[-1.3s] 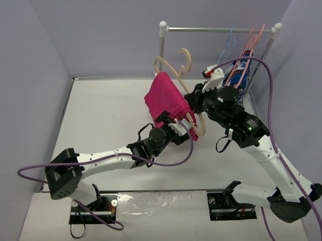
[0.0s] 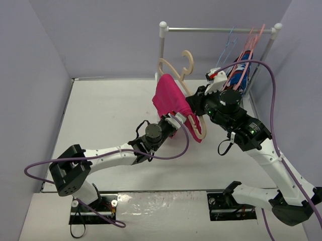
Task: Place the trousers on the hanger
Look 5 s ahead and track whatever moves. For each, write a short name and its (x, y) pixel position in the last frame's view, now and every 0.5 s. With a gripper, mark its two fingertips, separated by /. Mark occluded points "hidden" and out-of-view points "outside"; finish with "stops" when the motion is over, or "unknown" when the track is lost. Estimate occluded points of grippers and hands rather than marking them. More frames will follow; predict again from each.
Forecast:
pink trousers: (174, 106) (174, 108) (175, 108) (181, 112) (178, 114) (181, 114) (190, 109) (184, 94) (186, 85) (183, 83) (184, 84)
beige plastic hanger: (183, 93) (183, 95) (182, 94) (184, 91) (184, 91) (187, 89) (193, 84) (191, 67) (193, 60) (189, 59) (188, 60)
left gripper: (172, 113)/(178, 119) (171, 112)/(177, 118) (171, 110)/(178, 116) (176, 112)/(185, 120) (156, 103)/(180, 120) (115, 98)/(145, 107) (81, 105)/(117, 107) (71, 116)/(105, 114) (67, 117)/(102, 115) (66, 117)/(101, 115) (64, 115)/(99, 113)
right gripper: (187, 99)/(191, 96) (187, 101)/(191, 98) (186, 100)/(191, 97) (187, 98)/(192, 95) (187, 97)/(192, 94) (190, 91)/(195, 89) (193, 80)/(197, 79) (192, 61)/(197, 60) (191, 50)/(197, 49) (188, 49)/(193, 49) (196, 59)/(209, 58)

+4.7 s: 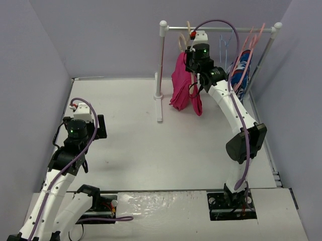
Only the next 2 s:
left gripper: (65, 117)/(101, 115) (63, 114)/(98, 111) (52, 113)/(90, 110) (50, 124)/(89, 120) (56, 129)/(92, 125)
right gripper: (187, 51)/(192, 51) (202, 64)/(221, 62) (223, 88)/(251, 88) (236, 116)/(262, 119) (236, 122)/(262, 126)

